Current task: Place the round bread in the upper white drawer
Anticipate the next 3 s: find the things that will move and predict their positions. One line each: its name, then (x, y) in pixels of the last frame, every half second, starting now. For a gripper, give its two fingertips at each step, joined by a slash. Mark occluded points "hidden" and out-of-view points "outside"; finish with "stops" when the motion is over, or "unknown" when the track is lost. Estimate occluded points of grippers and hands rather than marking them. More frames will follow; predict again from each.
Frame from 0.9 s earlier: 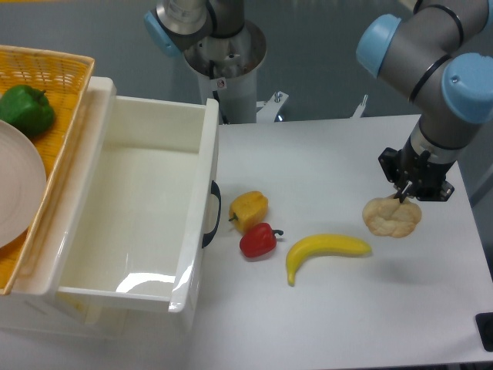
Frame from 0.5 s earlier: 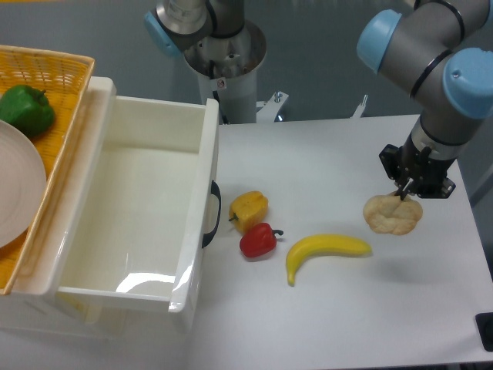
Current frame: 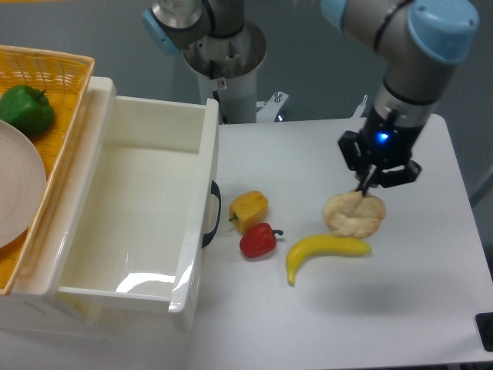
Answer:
round bread roll: (354, 214) (277, 206) (215, 190) (153, 174) (137, 178) (156, 198) (176, 218)
gripper: (373, 194)/(373, 194) (284, 182)/(284, 182) (187, 157)/(187, 157) (153, 170)/(125, 149) (162, 172)/(119, 140) (180, 175)/(136, 145) (294, 181)/(242, 161)

